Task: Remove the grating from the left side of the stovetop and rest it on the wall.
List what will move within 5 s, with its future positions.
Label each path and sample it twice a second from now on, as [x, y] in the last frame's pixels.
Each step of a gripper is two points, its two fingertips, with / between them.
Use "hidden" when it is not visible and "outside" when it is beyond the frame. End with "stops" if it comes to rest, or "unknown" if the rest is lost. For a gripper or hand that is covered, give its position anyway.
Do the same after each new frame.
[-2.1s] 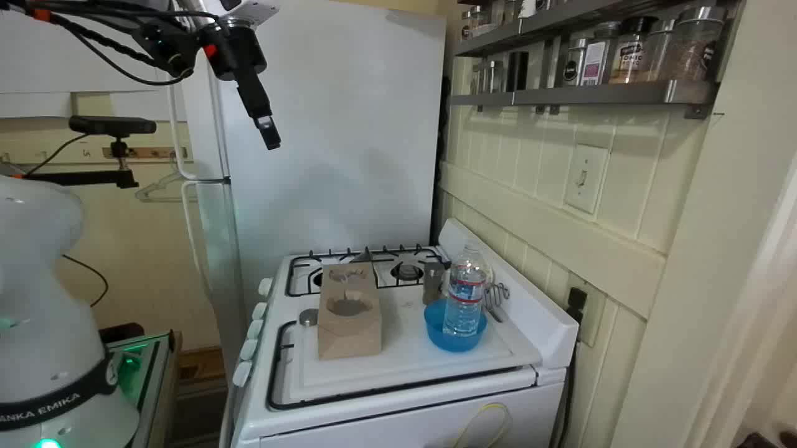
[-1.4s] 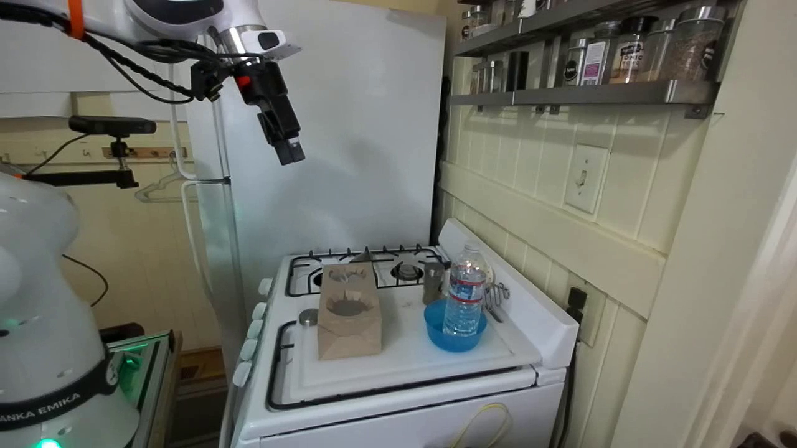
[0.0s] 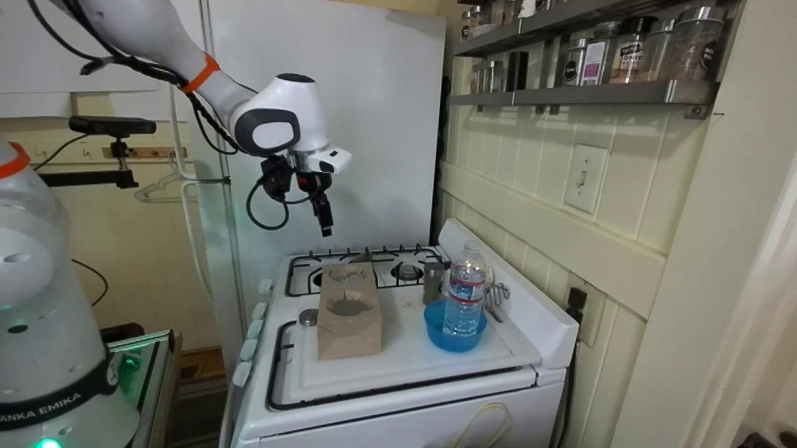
black stove grate: [367, 271] [367, 271] [367, 271] [367, 271] [367, 271] [367, 271] [367, 271] [368, 269] [369, 259] [366, 250] [358, 238]
gripper: [327, 235]/[319, 216] [340, 244]/[332, 226] [372, 252]/[362, 237] [375, 261]/[370, 244] [375, 269]/[374, 252] [378, 268]/[376, 254] [376, 268]/[375, 265] [376, 266]/[375, 265] [379, 253]/[378, 252] [376, 247]/[376, 245] [370, 237]/[370, 235]

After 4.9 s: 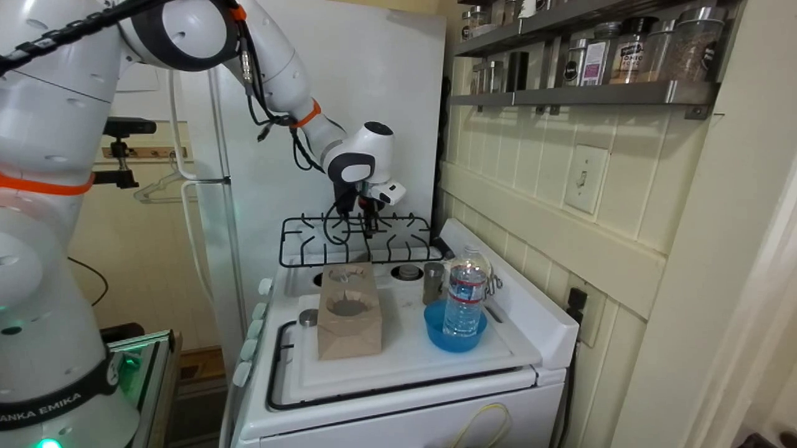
black stove grate: [359, 240] [355, 233] [351, 219] [348, 204] [355, 209] [348, 200] [342, 190] [337, 180] [334, 170] [335, 167] [343, 174]
metal potato masher: [472, 270] [479, 280] [478, 277] [477, 277] [486, 295] [488, 301] stops
cream perforated skimmer: [478, 269] [488, 281] [487, 280] [486, 278] [493, 287] stops
gripper: [369, 238]/[368, 236] [370, 234]/[370, 232] [366, 221]/[366, 218] [362, 208]/[363, 205] [372, 214]/[373, 211] [367, 208]/[368, 205] [357, 197]/[358, 194] [353, 177]/[352, 174] [345, 157]/[343, 154] [342, 152]/[339, 150] [344, 159]/[341, 157]

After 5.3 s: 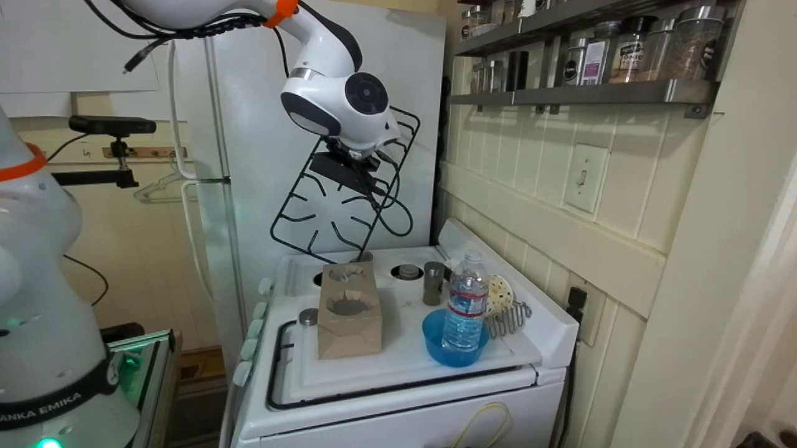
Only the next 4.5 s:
black stove grate: [347, 178] [344, 183] [336, 191] [325, 198] [323, 208] [325, 213] [330, 217] stops
gripper: [351, 170]/[349, 168] [349, 177]/[346, 175] [338, 187]/[335, 186] [323, 187]/[320, 187] [322, 198]/[319, 198] [324, 203]/[321, 202] [329, 206]/[326, 206] [337, 196]/[322, 196] [344, 194]/[314, 190] [352, 186]/[321, 178]

